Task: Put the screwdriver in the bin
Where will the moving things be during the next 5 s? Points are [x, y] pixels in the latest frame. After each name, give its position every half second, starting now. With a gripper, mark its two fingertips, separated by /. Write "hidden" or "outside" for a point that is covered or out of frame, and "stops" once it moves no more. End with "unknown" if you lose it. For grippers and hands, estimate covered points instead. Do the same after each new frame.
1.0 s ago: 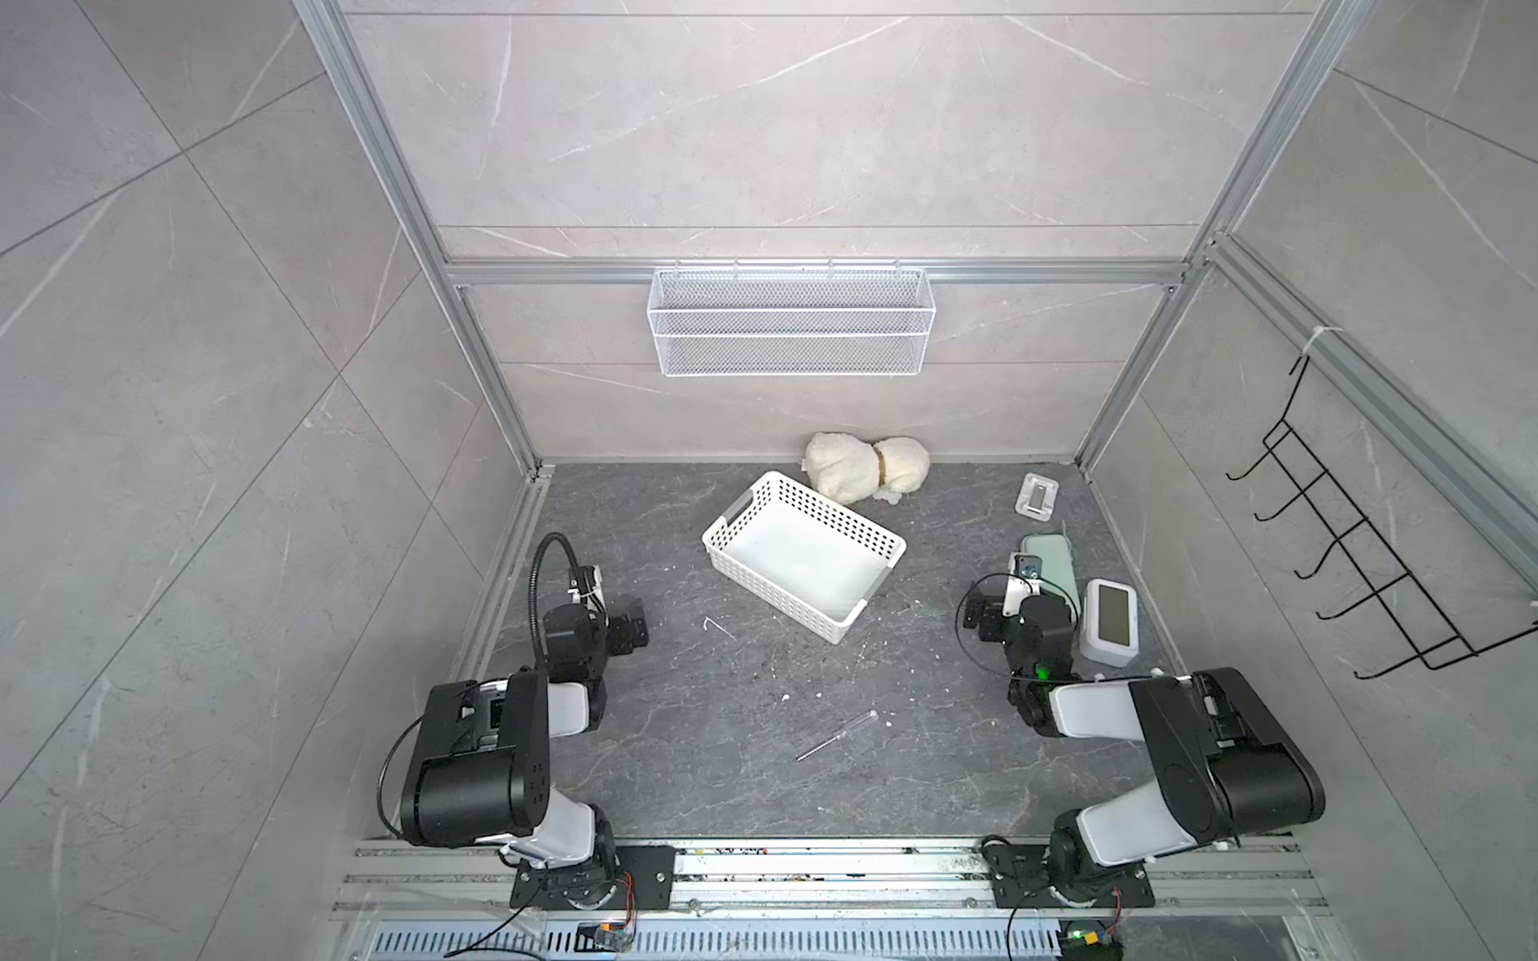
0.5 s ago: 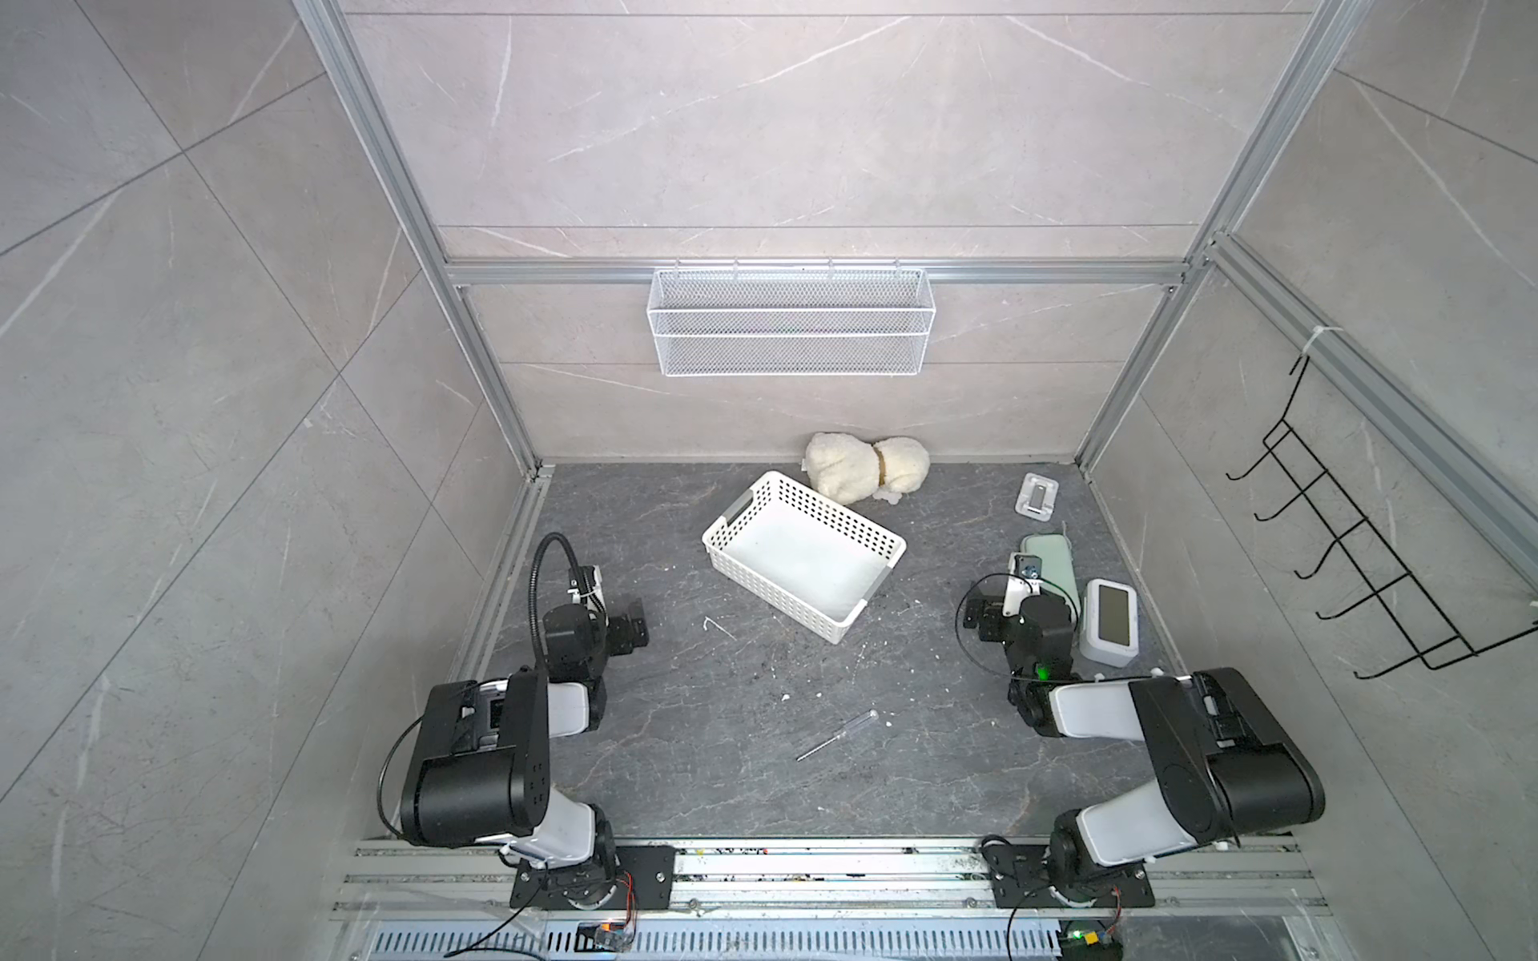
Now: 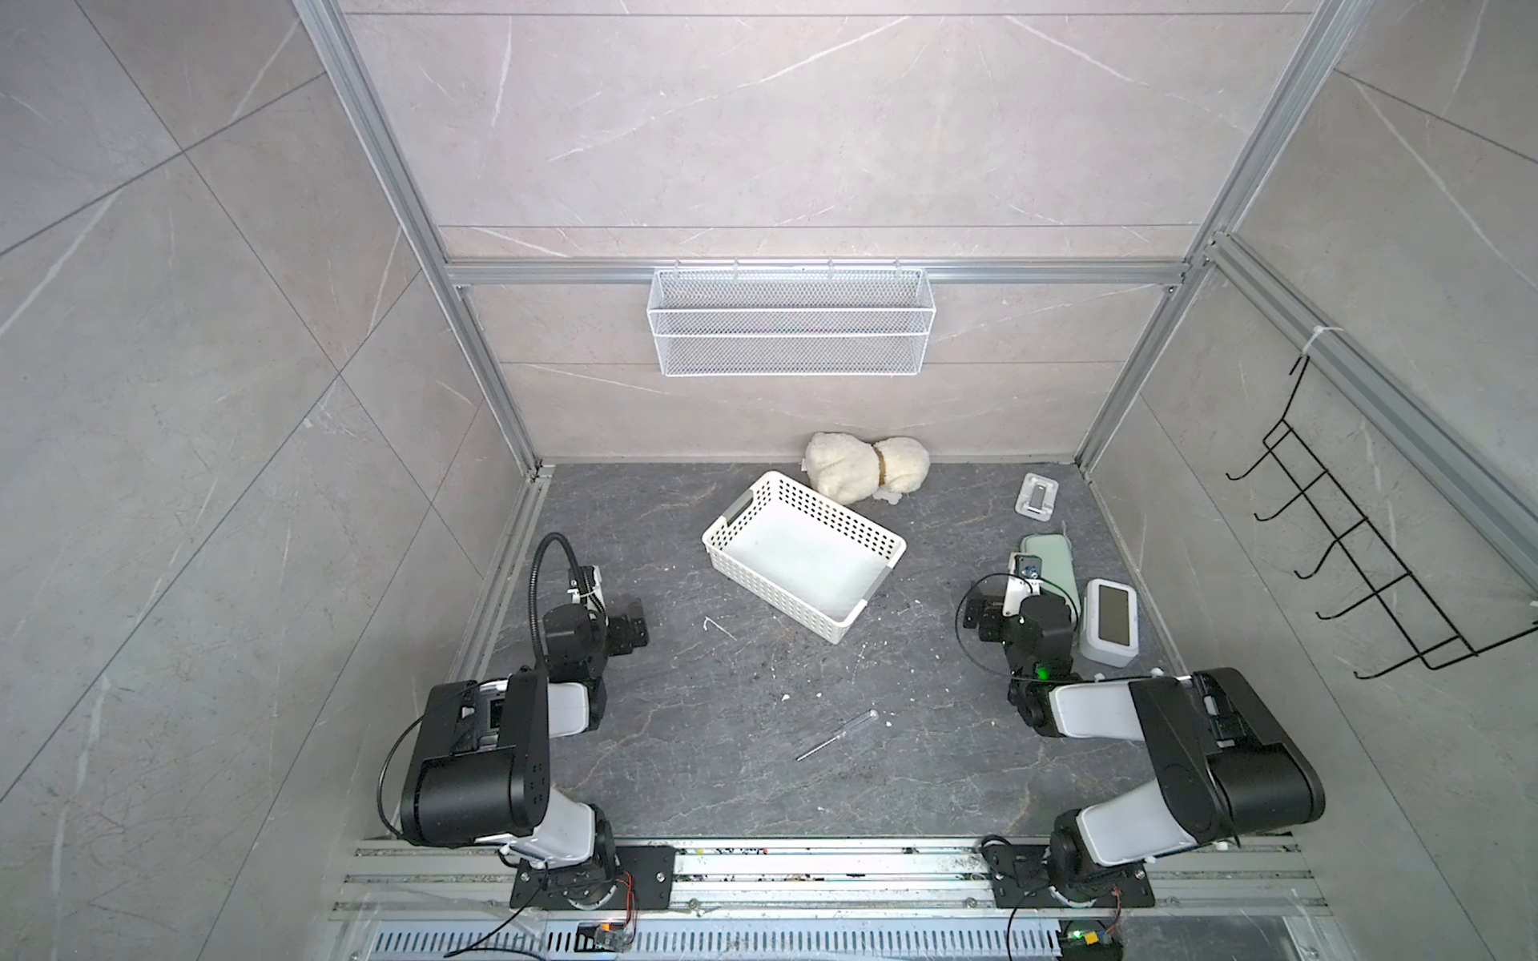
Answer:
thin clear-handled screwdriver: [839, 735] [839, 735] [839, 735] [839, 735] [839, 735] [839, 735] hidden hidden hidden hidden [807, 553]
left gripper: [646, 639]/[644, 625] [644, 622]/[642, 608] [714, 656]/[724, 638] [778, 721]/[794, 703] [824, 768]/[859, 747] [832, 765]/[863, 747] [835, 756]/[864, 741] [830, 741]/[859, 722] [833, 680]/[858, 661] [827, 627]/[846, 610] [818, 579]/[830, 564]
right gripper: [964, 622]/[968, 603] [971, 622]/[978, 589] [971, 628]/[952, 581] [1005, 704]/[953, 663] [1037, 758]/[971, 717] [1054, 773]/[981, 732] [1058, 782]/[985, 738] [1059, 787]/[985, 742] [1043, 750]/[974, 702] [1013, 697]/[952, 652] [981, 644]/[930, 602]

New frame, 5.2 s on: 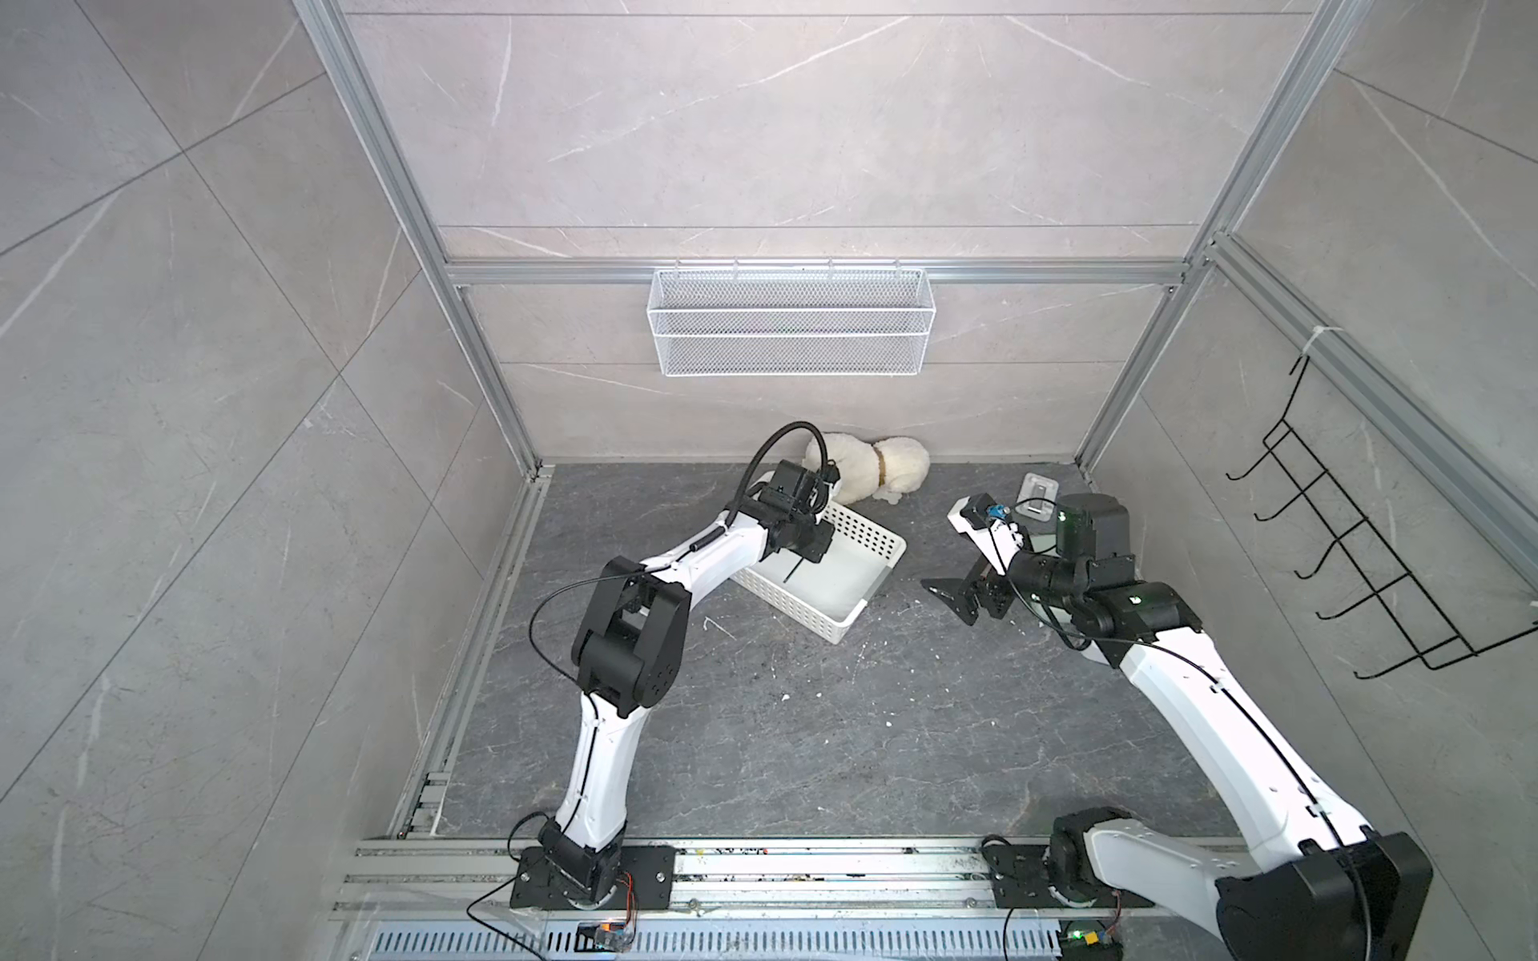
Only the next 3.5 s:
thin clear-handled screwdriver: [807, 553] [810, 563] [814, 570] [818, 571] [830, 579] [850, 590] stops
left gripper: [815, 560]/[824, 545] [816, 570]/[827, 554] [814, 573]/[828, 552] [806, 565]/[824, 532] [746, 603]/[761, 566] [670, 663]/[674, 637] [647, 669]/[646, 649] [645, 642]/[642, 625]
right gripper: [968, 622]/[920, 581] [962, 630]/[913, 593] [959, 633]/[910, 597] [959, 631]/[914, 589] [961, 627]/[930, 579] [965, 639]/[955, 590] stops

